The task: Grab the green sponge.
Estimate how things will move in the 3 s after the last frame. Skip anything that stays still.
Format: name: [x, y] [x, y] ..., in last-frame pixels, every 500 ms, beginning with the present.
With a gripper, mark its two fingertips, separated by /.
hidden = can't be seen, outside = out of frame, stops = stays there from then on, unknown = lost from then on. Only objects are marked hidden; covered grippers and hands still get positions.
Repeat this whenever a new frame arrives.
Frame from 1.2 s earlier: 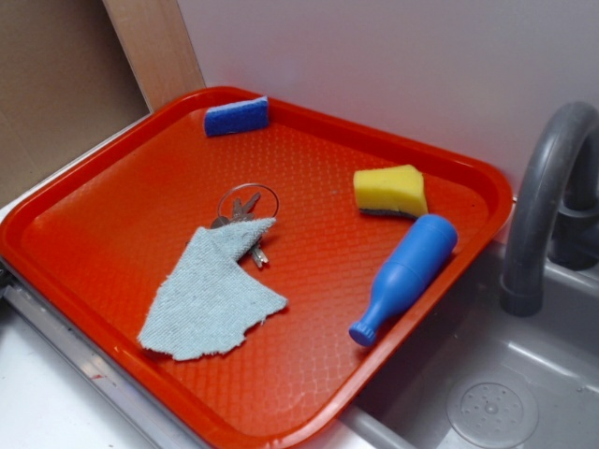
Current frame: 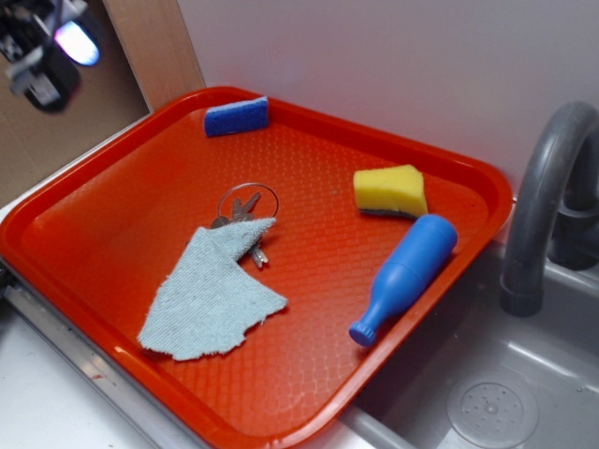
yellow sponge with green scouring pad: [390, 192] [390, 192] [390, 192] [386, 193] [382, 195] [248, 116] [75, 12]
robot's right gripper: [80, 31]/[69, 59] [207, 53]/[193, 81] [315, 95]/[306, 121] [364, 146]/[355, 175] [357, 155]/[352, 178] [230, 65]/[239, 82] outside

